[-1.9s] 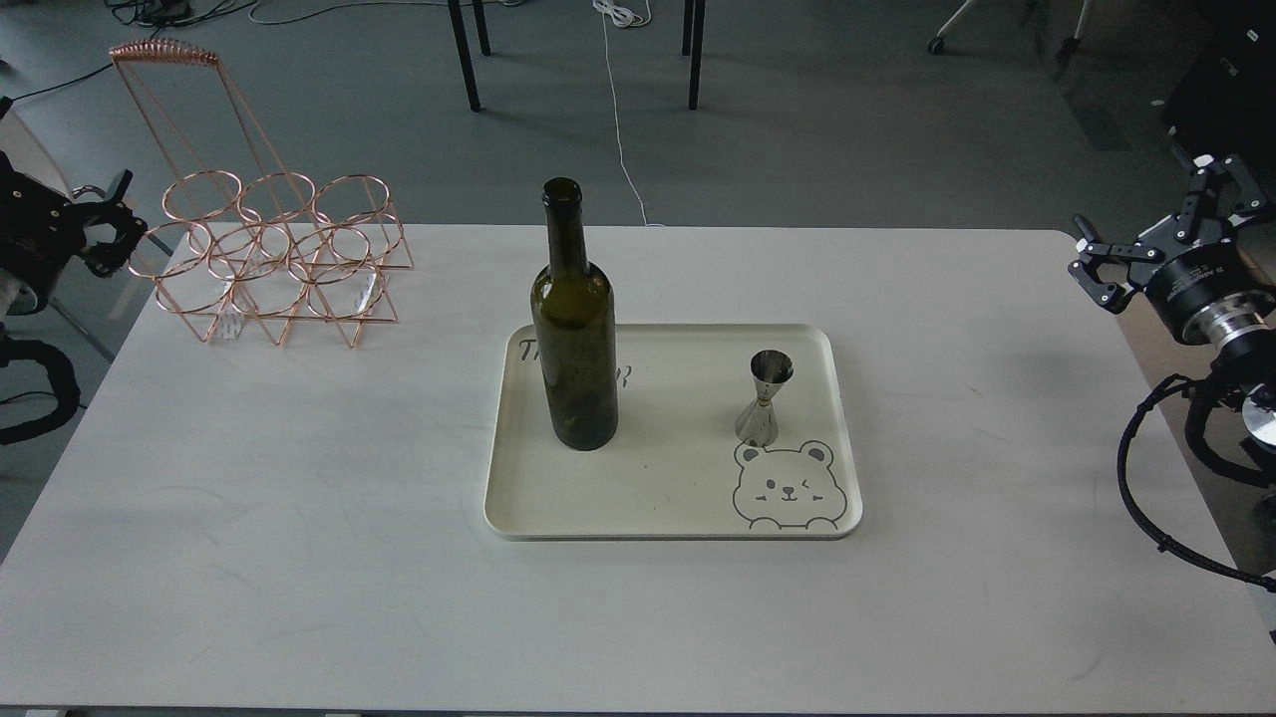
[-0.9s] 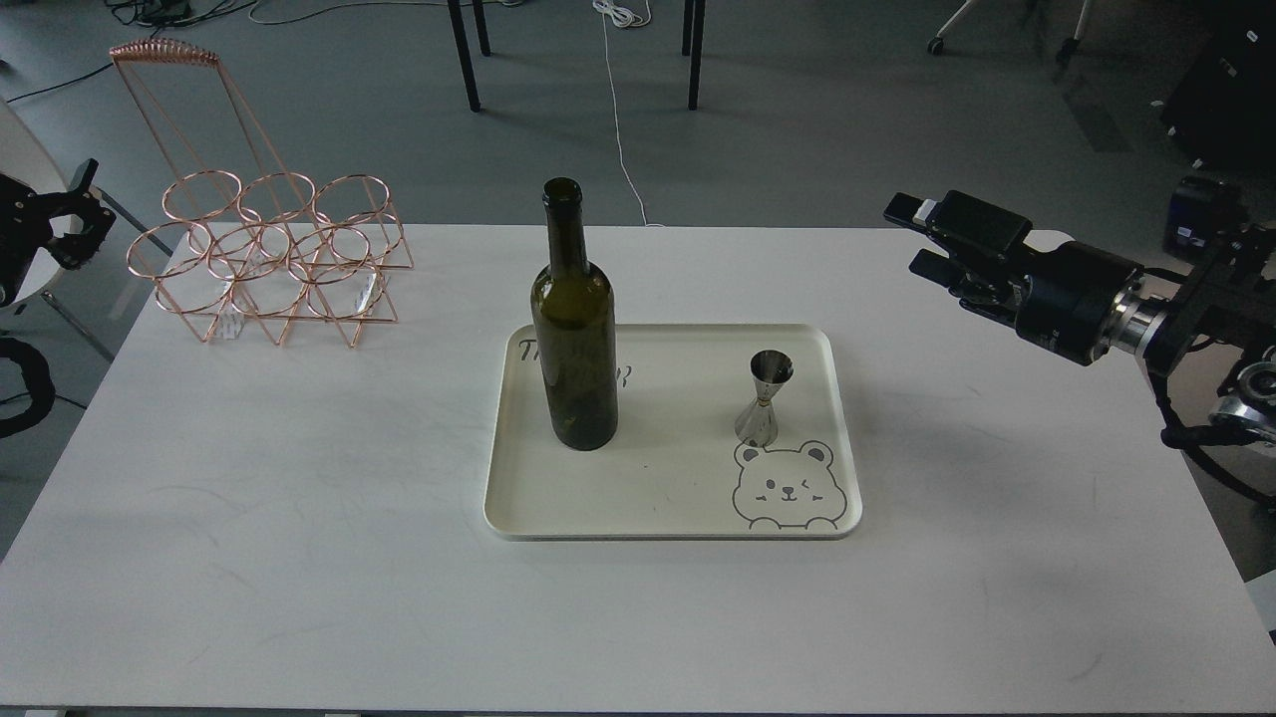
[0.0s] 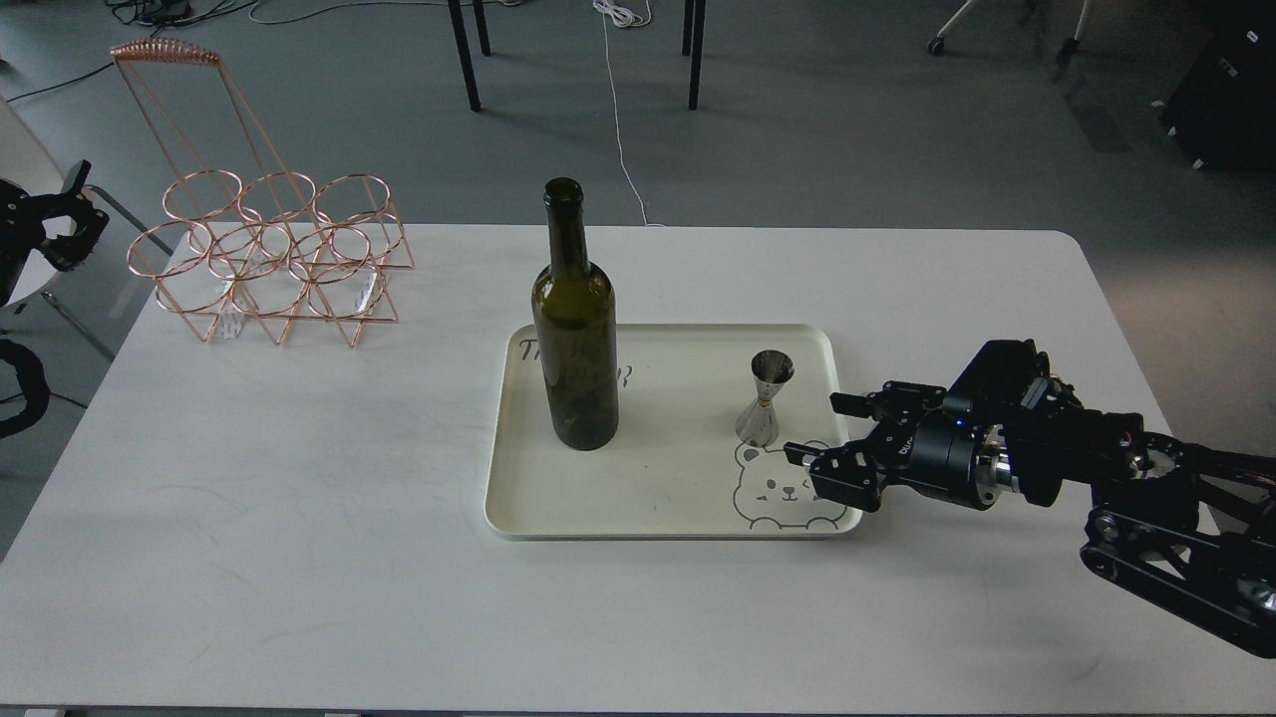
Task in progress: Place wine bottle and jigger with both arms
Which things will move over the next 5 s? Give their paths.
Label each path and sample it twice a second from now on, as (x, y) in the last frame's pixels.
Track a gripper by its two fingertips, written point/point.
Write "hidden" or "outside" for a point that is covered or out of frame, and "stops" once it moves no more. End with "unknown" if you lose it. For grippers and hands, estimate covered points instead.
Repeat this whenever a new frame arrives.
steel jigger: (764, 398) (764, 398) (764, 398) (758, 395) (819, 302) (1002, 293) (1076, 350) (1066, 378) (1059, 400) stops
robot's left gripper: outside/(73, 159) outside/(70, 163) outside/(77, 168) outside/(72, 168) outside/(64, 164) outside/(69, 164) outside/(64, 160) outside/(41, 156) outside/(43, 156) outside/(35, 152) outside/(26, 107)
robot's right gripper: (789, 452)/(829, 410) (758, 422)/(796, 386) (741, 409)/(762, 389) (749, 406)/(752, 402) (796, 299)/(797, 297) (1002, 274)/(1004, 273) (1063, 345)/(1068, 345) (1050, 380)/(1072, 379) (1042, 385)/(1078, 383) (1070, 400)/(1141, 398) (1204, 195)/(1246, 239)

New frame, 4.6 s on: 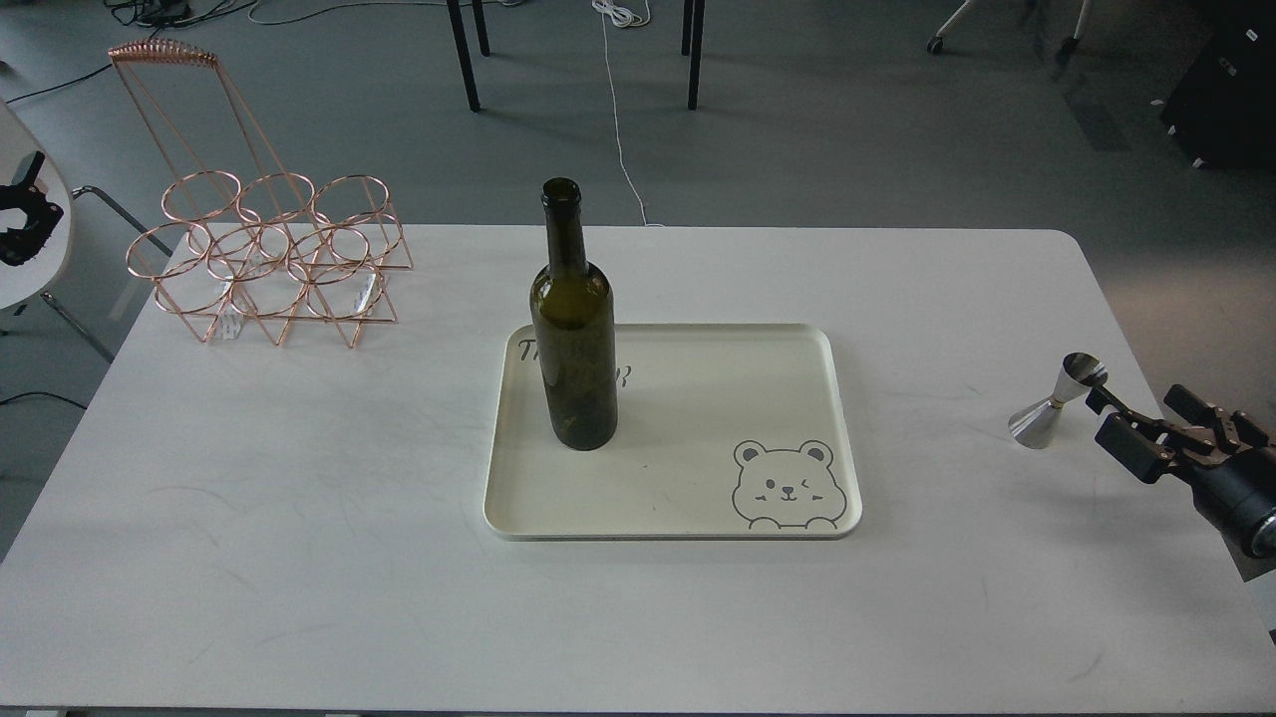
dark green wine bottle: (576, 329) (576, 329) (576, 329) (576, 329) (576, 329) (576, 329) (571, 316) (402, 161) (277, 109) (265, 131) (287, 159)
robot's left gripper: outside/(23, 150) outside/(17, 72) outside/(177, 63) (516, 220)/(457, 181) (619, 255)/(571, 207) (614, 237)/(584, 212) (589, 197)/(582, 190) outside outside outside (263, 7)/(243, 1)
robot's right gripper: (1099, 392)/(1171, 394) (1209, 144)/(1236, 200) (1235, 57)/(1188, 142) outside/(1220, 133) outside/(1228, 113) outside/(1230, 110) outside/(1229, 108) outside/(1237, 99) outside/(1235, 97) outside/(1228, 100) outside/(1224, 101)

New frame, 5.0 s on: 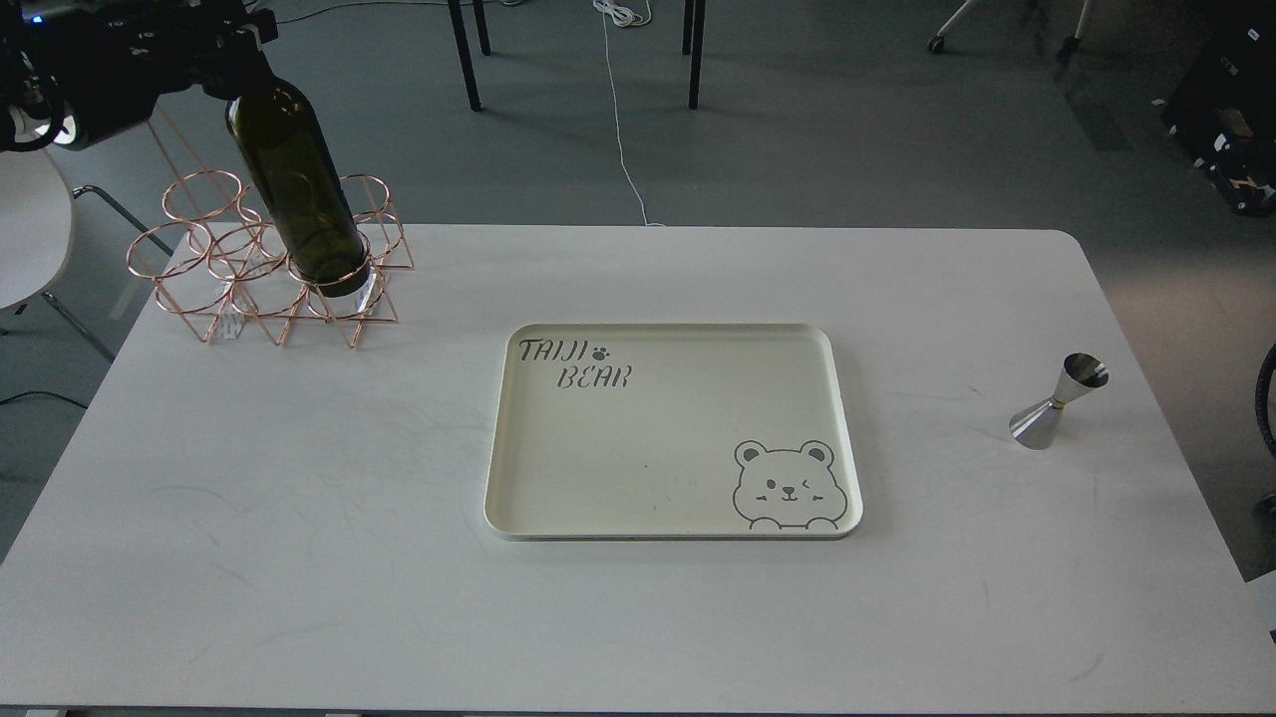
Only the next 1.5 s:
dark green wine bottle: (289, 161) (307, 205) (311, 215) (311, 215)
robot's left gripper: (268, 14)/(246, 8) (288, 67)/(240, 55) (258, 10)/(188, 23) outside
robot's right gripper: outside/(1224, 101) outside/(1223, 102) outside/(1226, 102) outside/(1269, 126)

